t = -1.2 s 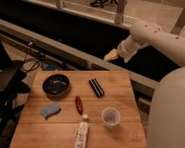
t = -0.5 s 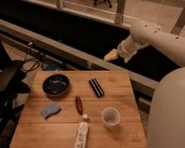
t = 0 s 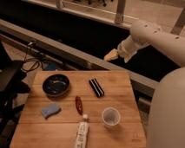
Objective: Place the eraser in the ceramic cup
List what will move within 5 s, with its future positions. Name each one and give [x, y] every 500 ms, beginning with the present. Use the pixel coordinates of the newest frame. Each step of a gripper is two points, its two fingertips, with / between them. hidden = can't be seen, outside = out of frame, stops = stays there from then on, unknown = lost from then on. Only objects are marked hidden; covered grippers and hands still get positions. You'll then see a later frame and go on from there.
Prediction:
robot's right gripper: [107, 62]/[125, 62] [107, 62]/[125, 62] [107, 62]/[125, 62] [107, 62]/[125, 62] [103, 63]/[121, 63] [100, 65]/[118, 63] [98, 65]/[115, 63] [95, 66]/[113, 63] [93, 66]/[111, 62] [92, 66]/[109, 62] [90, 69]/[106, 66]

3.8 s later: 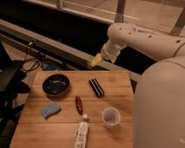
robot's right gripper: [94, 66]/[111, 63] [92, 67]/[110, 62] [90, 68]/[107, 65] [88, 73]/[104, 71] [87, 74]/[103, 71] [86, 76]/[101, 72] [85, 77]/[100, 73] [84, 78]/[99, 73] [85, 78]/[100, 74] [89, 80]/[104, 79] [87, 81]/[101, 79]

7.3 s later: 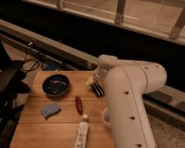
black and white striped eraser: [97, 89] [98, 87] [100, 85] [101, 84] [102, 82] [104, 80] [105, 82] [106, 87] [107, 92] [108, 97] [109, 103]
robot's right gripper: [88, 87]/[100, 85] [93, 86]/[96, 86] [94, 86]/[95, 86] [92, 78]/[93, 78] [94, 72]/[96, 72] [99, 71]/[100, 71] [104, 76]/[105, 76] [107, 80]/[108, 80] [107, 85]/[108, 85] [106, 90]/[106, 89] [106, 96]/[107, 95]

